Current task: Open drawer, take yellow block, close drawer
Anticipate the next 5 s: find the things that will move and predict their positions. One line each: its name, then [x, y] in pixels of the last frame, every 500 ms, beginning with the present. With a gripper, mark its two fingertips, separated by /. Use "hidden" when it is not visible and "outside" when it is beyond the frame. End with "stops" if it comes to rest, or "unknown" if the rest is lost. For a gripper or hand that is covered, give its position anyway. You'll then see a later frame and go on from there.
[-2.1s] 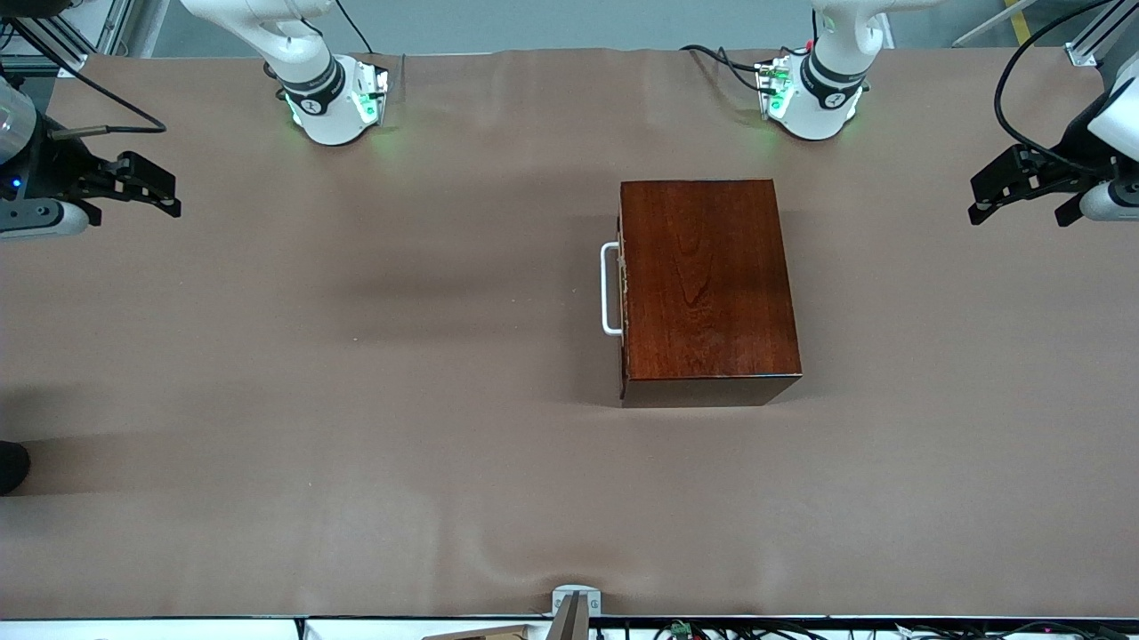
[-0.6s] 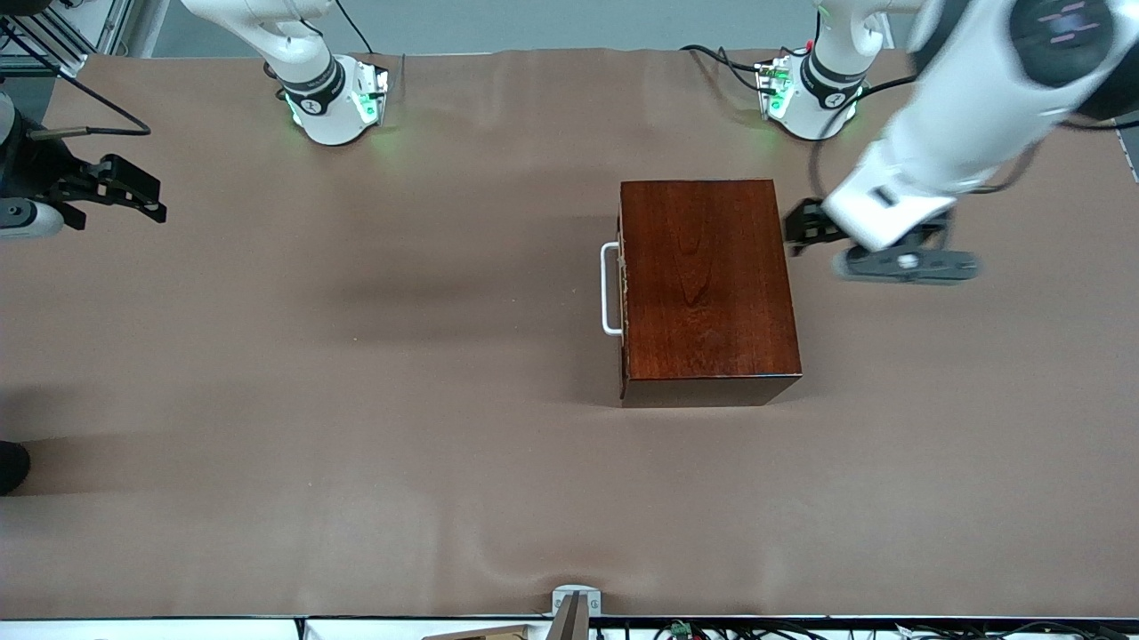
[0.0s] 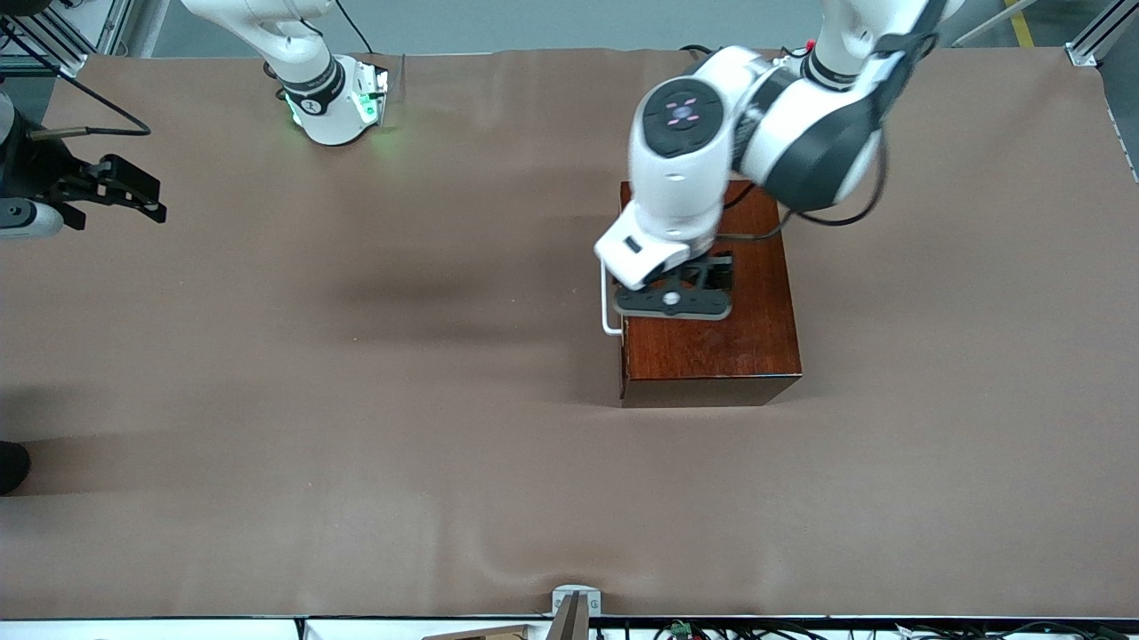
wooden drawer with white handle: [690, 290] [690, 290] [690, 290] [690, 290] [688, 290] [676, 290] [655, 290] [635, 290] stops
yellow block: hidden hidden hidden hidden hidden hidden [614, 272] [599, 272] [593, 272] stops
robot's left gripper: [640, 292]/[703, 295] [573, 303]/[628, 302] [558, 300]/[608, 294] [559, 303]/[607, 297] [561, 305]/[607, 298] [541, 310]/[589, 302] [523, 312]/[572, 303] [500, 313]/[549, 303] [485, 313]/[535, 303] [496, 305]/[546, 292] [509, 264]/[570, 252]
robot's right gripper: [87, 223]/[162, 216] [89, 223]/[163, 216] [89, 223]/[164, 215] [87, 223]/[162, 215] [88, 228]/[163, 221] [89, 229]/[164, 221] [89, 229]/[164, 222] [91, 230]/[165, 222] [93, 232]/[167, 224] [91, 241]/[165, 234] [93, 247]/[165, 241]

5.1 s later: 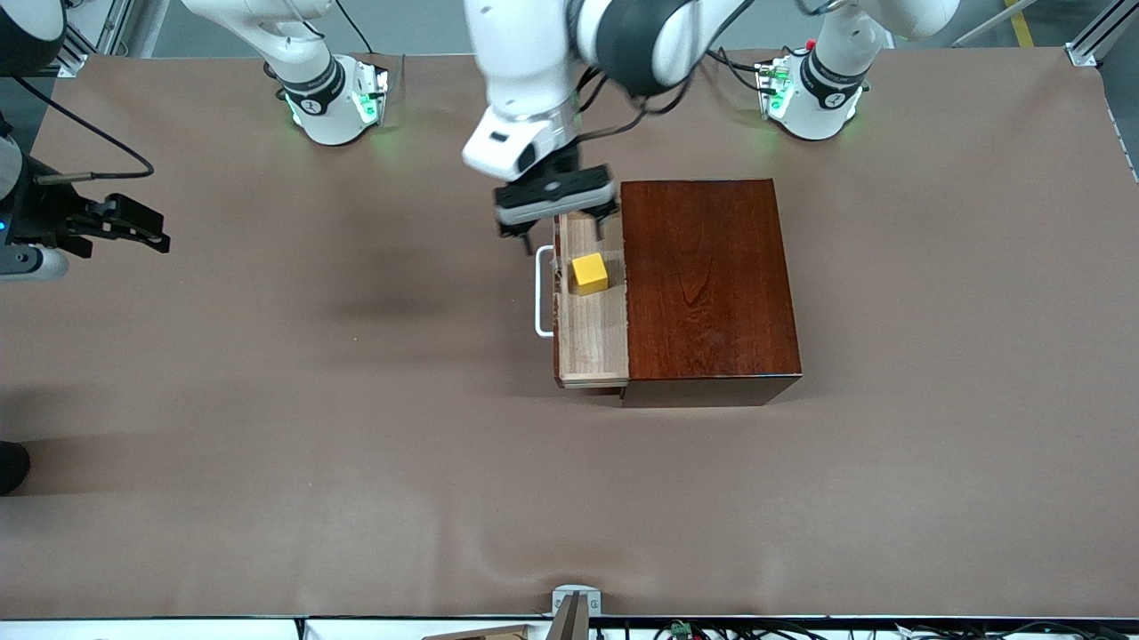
robot's left gripper: [536, 251]/[599, 237] [698, 240]/[773, 222] [871, 249]/[951, 230] [933, 248]/[1012, 237] [941, 234]/[1019, 229] [926, 218]/[1002, 214] stops
robot's right gripper: [94, 251]/[166, 246] [144, 246]/[209, 257] [232, 232]/[284, 259] [338, 224]/[383, 261] [442, 228]/[476, 274] [512, 228]/[535, 277] [550, 232]/[565, 282] [573, 235]/[586, 282] [581, 236]/[594, 282] [583, 246]/[591, 278] [589, 258]/[595, 285]

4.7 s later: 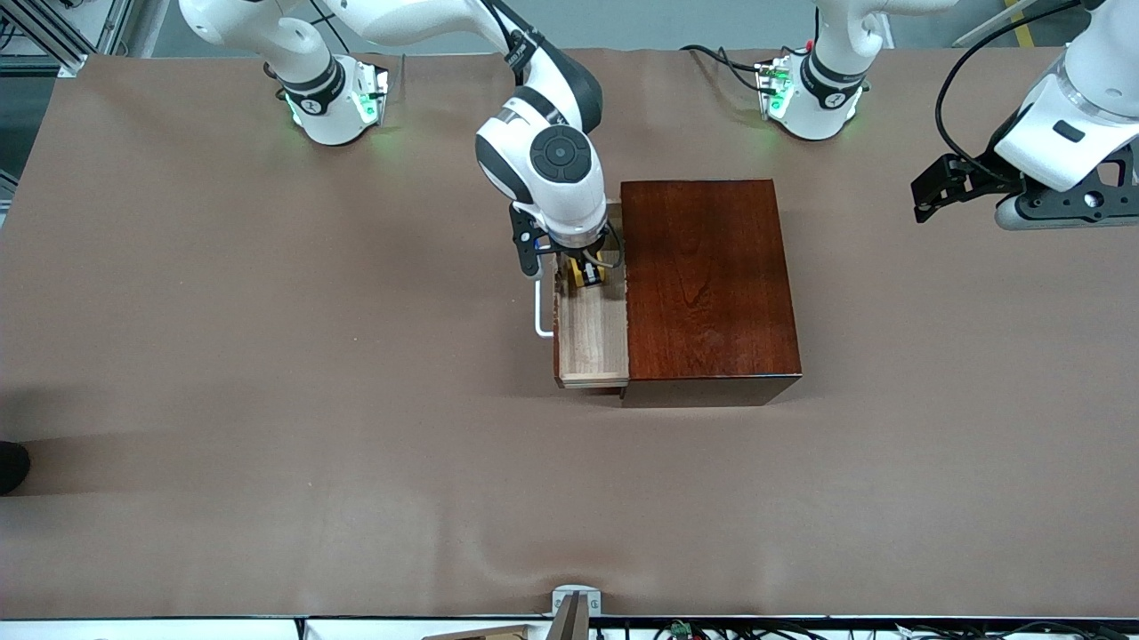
wooden drawer with white handle: [626, 290] [626, 290] [626, 290] [626, 290] [626, 290] [626, 290] [626, 290] [626, 290] [642, 290] [666, 290] [690, 290]
yellow block: [586, 270] [581, 278] [557, 286] [510, 302] [419, 329] [361, 340] [302, 351] [262, 357] [266, 351] stops
robot's left gripper: [921, 217]/[996, 214] [927, 211]/[1005, 208] [838, 197]/[914, 196] [710, 207]/[780, 198] [575, 250]/[631, 225] [499, 304]/[540, 271] [479, 320]/[515, 289] [491, 327]/[524, 295] [509, 326]/[540, 292] [543, 330]/[571, 292] [573, 328]/[597, 287]
robot's right gripper: [585, 251]/[592, 278] [582, 260]/[588, 289] [556, 269]/[564, 299] [498, 283]/[514, 311] [406, 319]/[428, 343] [321, 337]/[346, 356] [276, 348]/[303, 361] [240, 352]/[267, 359] [254, 346]/[281, 350] [256, 346]/[282, 349] [242, 342]/[287, 348]

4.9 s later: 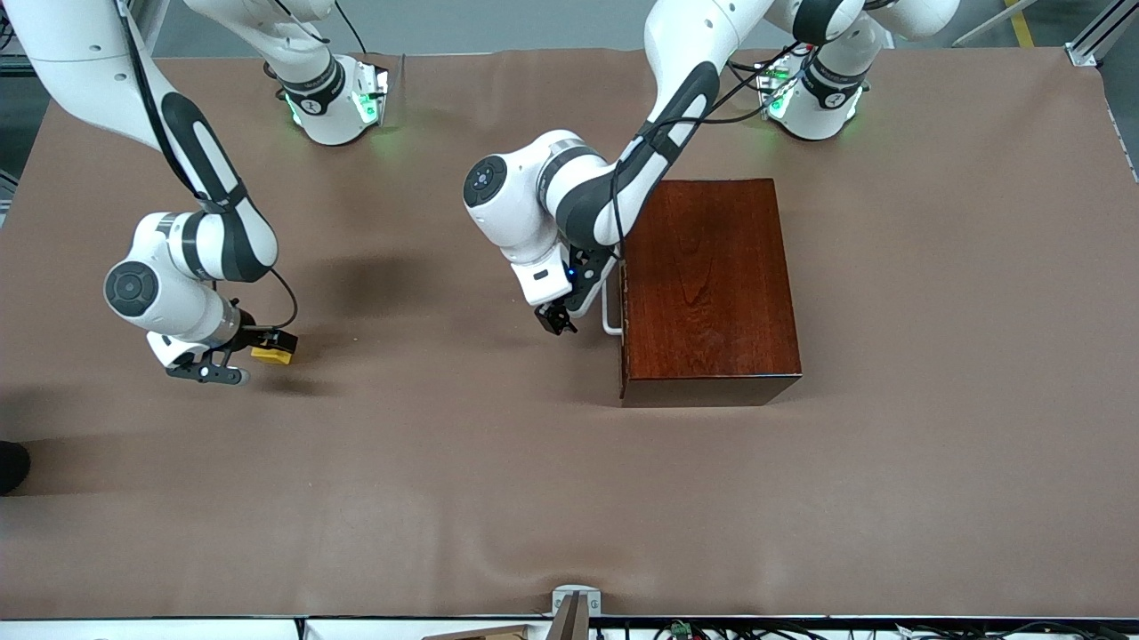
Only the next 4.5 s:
robot's left gripper: [572, 328]/[597, 287] [548, 326]/[576, 287] [551, 287]/[597, 249] [738, 257]/[798, 217] [893, 251]/[967, 217] [938, 251]/[1019, 225] [980, 235]/[1062, 218] [981, 223]/[1061, 215] [953, 210]/[1034, 207] [954, 201]/[1036, 201]
robot's right gripper: [244, 342]/[289, 348] [210, 352]/[259, 358] [196, 363]/[253, 364] [153, 339]/[221, 334] [118, 285]/[191, 279] [90, 242]/[167, 237] [111, 233]/[185, 233] [118, 233]/[192, 233] [112, 234]/[187, 234] [62, 240]/[140, 236]

